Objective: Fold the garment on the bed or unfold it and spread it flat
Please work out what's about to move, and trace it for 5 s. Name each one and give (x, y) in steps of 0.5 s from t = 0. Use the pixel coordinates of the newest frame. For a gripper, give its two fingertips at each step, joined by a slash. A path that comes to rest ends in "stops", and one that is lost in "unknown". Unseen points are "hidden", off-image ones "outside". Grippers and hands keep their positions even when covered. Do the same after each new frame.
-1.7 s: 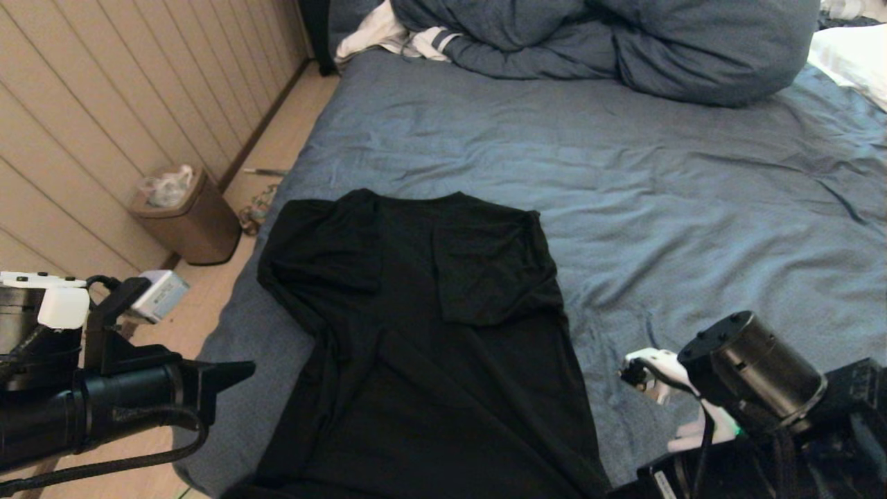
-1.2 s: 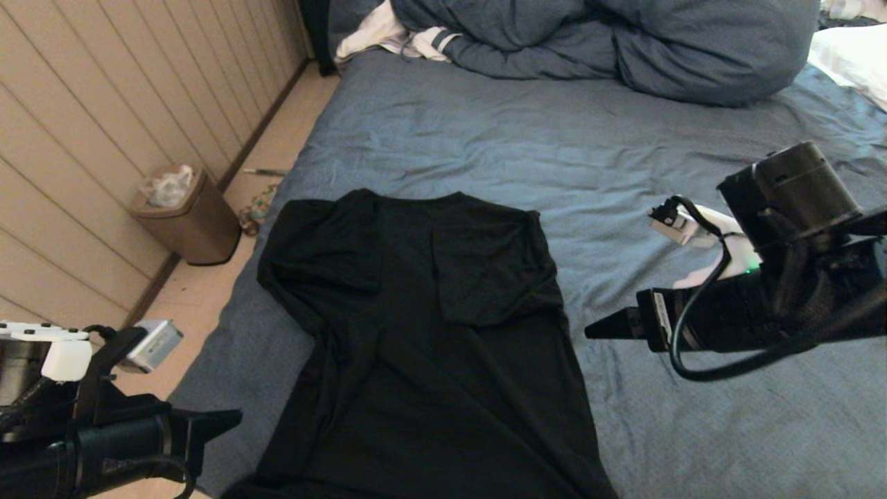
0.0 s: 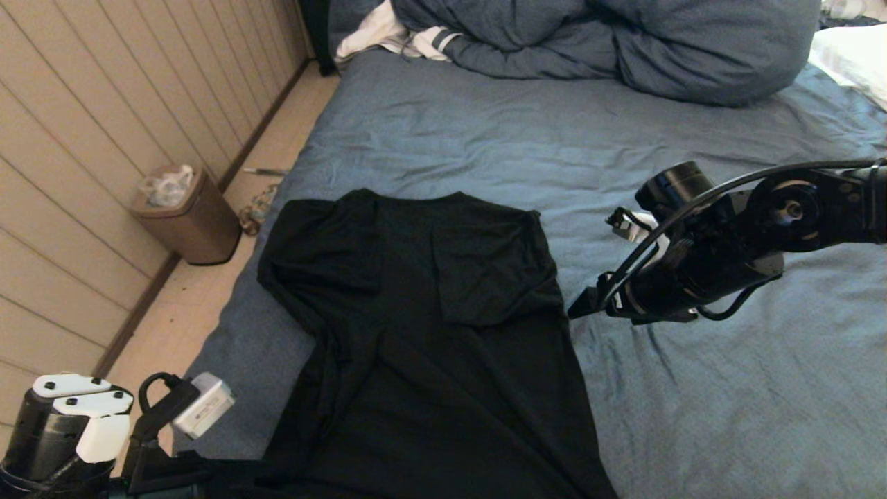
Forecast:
robot's left gripper: (270, 465)/(312, 497) (287, 452)/(335, 485) (296, 456)/(324, 474) (301, 453)/(302, 453) (277, 447)/(278, 447) (265, 473)/(295, 494) (267, 471)/(309, 498) (288, 481)/(288, 481) (277, 468)/(277, 469) (225, 420)/(226, 420) (234, 411)/(235, 411)
robot's right gripper: (569, 316)/(633, 319) (569, 315)/(631, 318) (564, 312)/(626, 316) (562, 310)/(624, 313) (562, 309)/(625, 312) (559, 310)/(620, 313) (554, 310)/(614, 313) (551, 311)/(611, 313) (550, 310)/(610, 313) (549, 308)/(609, 311) (538, 322)/(600, 323)

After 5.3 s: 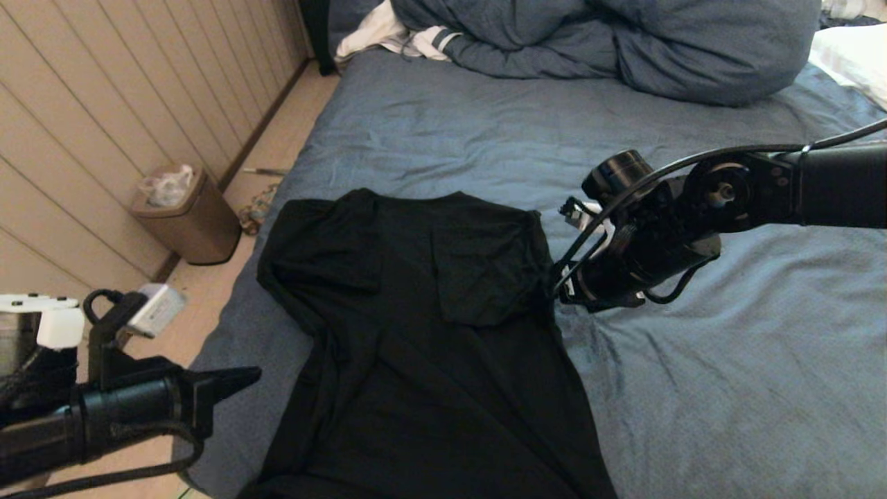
robot's left gripper: (256, 371)/(257, 371) (281, 290)/(282, 290) (283, 249)/(284, 249) (284, 255)/(285, 255) (289, 260)/(290, 260) (296, 269)/(297, 269) (300, 271)/(301, 271) (305, 271)/(306, 271) (390, 292)/(391, 292) (421, 328)/(422, 329) (418, 341)/(419, 341)
robot's right gripper: (525, 306)/(587, 307) (519, 253)/(581, 258) (482, 248)/(510, 244) (455, 279)/(457, 278) (424, 315)/(459, 295) (438, 310)/(447, 305) (452, 297)/(453, 296) (490, 272)/(492, 271) (483, 278)/(485, 278) (482, 276)/(484, 275) (467, 281)/(498, 269)

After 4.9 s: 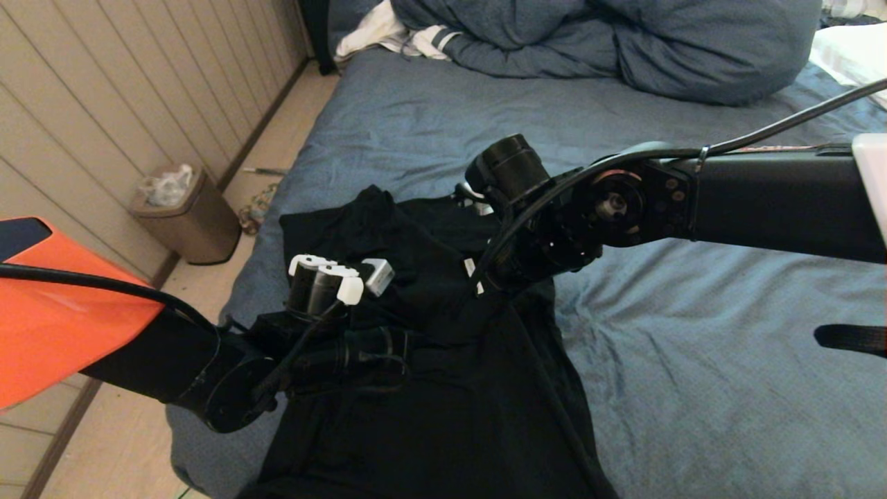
robot's left gripper: (419, 341)/(420, 341) (418, 342)/(418, 342) (418, 341)/(419, 341) (418, 342)/(418, 342) (417, 343)/(418, 343) (406, 359)/(407, 359) (363, 366)/(364, 366) (361, 365)/(361, 365) stops
robot's right gripper: (473, 279)/(493, 271) (458, 285)/(506, 266) (456, 295)/(494, 285) (490, 277)/(492, 277) (491, 275)/(504, 273) (482, 272)/(526, 266) (480, 268)/(536, 262) (468, 273)/(527, 266) (490, 275)/(501, 274) (505, 264)/(507, 264) (601, 221)/(603, 221)

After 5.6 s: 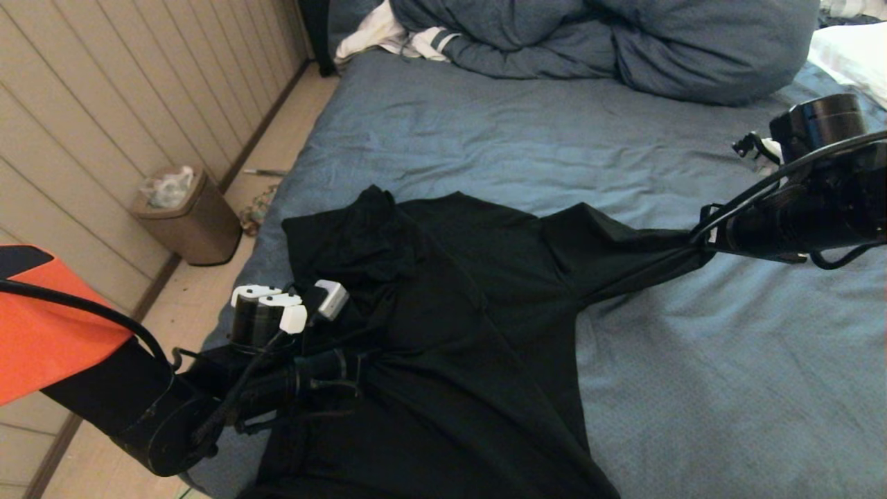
robot's left gripper: (361, 353)/(362, 354) (362, 353)/(363, 353) (363, 353)/(364, 354) (365, 343)/(365, 343) (374, 260)/(374, 260) (398, 247)/(399, 248) (406, 225)/(413, 226) (383, 204)/(421, 205) (348, 199)/(396, 199) (354, 196)/(385, 195) (367, 189)/(368, 189)
robot's right gripper: (696, 244)/(698, 244) (716, 279)/(718, 280) (732, 311)/(737, 312) (707, 285)/(757, 296) (705, 220)/(708, 220) (643, 180)/(645, 181) (626, 178)/(628, 178) (615, 187)/(617, 187) (609, 194)/(611, 194) (606, 198)/(608, 198) (606, 200)/(607, 200)

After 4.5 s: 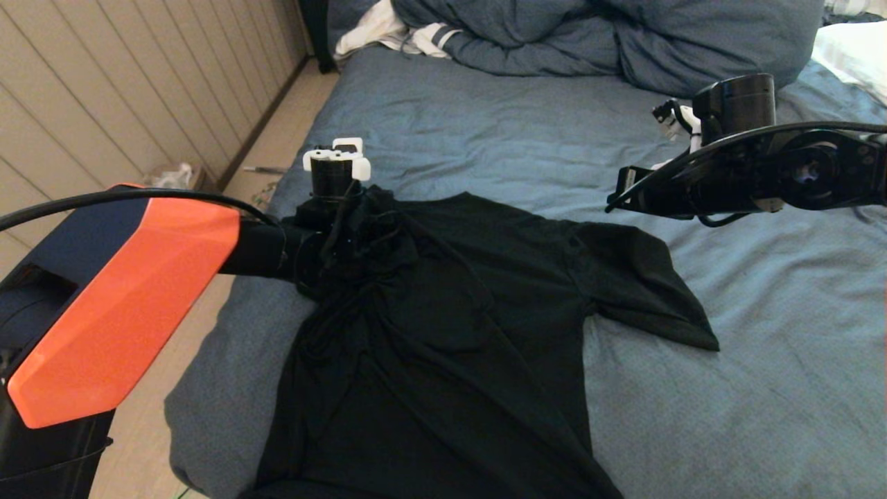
robot's left gripper: (355, 196)/(384, 195) (367, 188)/(368, 188) (373, 195)/(374, 195) (361, 192)/(387, 193) (335, 165)/(384, 167) (350, 217)/(405, 236) (358, 222)/(416, 246) (364, 226)/(421, 250) (349, 222)/(396, 239) (371, 218)/(372, 218) (350, 205)/(351, 206)
robot's right gripper: (606, 198)/(608, 198) (606, 200)/(607, 200) (581, 212)/(582, 212) (567, 224)/(569, 224) stops

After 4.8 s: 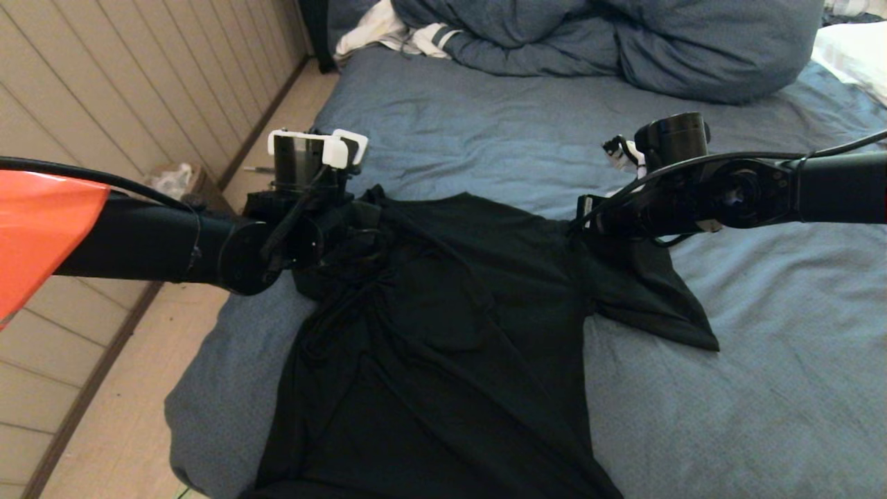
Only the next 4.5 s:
robot's left gripper: (356, 206)/(357, 206) (358, 206)/(359, 206) (363, 212)/(401, 226) (361, 226)/(412, 246) (385, 234)/(386, 235) (366, 218)/(366, 218) (235, 188)/(236, 188) (166, 205)/(167, 205) (137, 235)/(138, 235) (128, 259)/(129, 259)

